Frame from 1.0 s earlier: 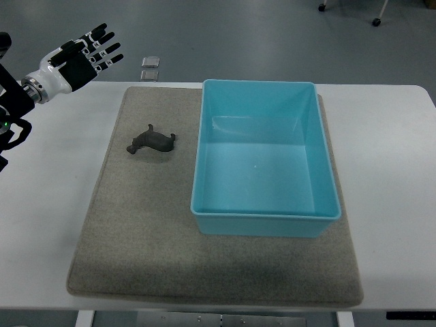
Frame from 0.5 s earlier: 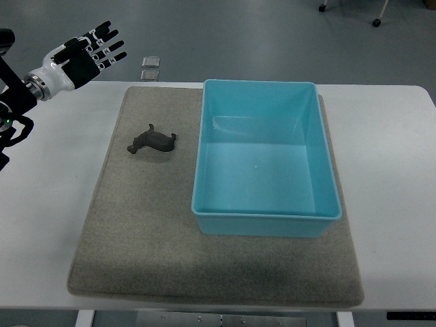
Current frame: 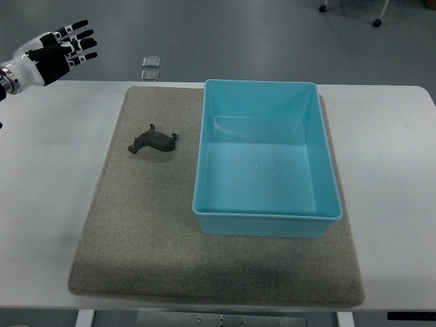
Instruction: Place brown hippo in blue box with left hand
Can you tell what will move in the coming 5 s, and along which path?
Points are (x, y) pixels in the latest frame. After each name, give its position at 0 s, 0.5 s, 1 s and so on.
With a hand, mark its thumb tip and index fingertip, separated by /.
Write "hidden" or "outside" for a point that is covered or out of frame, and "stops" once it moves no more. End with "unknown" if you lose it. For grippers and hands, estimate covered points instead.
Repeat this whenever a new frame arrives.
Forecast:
brown toy hippo: (153, 141) (153, 141) (153, 141) (153, 141) (153, 141) (153, 141) (154, 141) (155, 139) (148, 133) (133, 81) (179, 109)
black and white robot hand: (71, 50)/(87, 22) (108, 91)/(114, 40) (121, 135)/(143, 84) (125, 154)/(154, 106) (139, 157)/(169, 110) (149, 156)/(178, 114) (153, 154)/(177, 123) (156, 149)/(170, 134) (150, 142)/(164, 127) (135, 92)/(150, 75) (176, 117)/(203, 89)

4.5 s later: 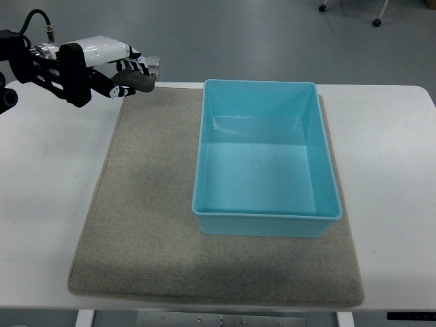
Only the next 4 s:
brown toy hippo: (132, 80) (178, 109) (224, 137) (260, 159) stops
black and white robot hand: (134, 92)/(149, 74) (175, 116)/(202, 89) (215, 140)/(255, 103) (240, 146)/(285, 102) (212, 87)/(229, 44) (182, 38)/(179, 4) (150, 26)/(148, 16) (127, 36)/(135, 27) (126, 36)/(134, 27)

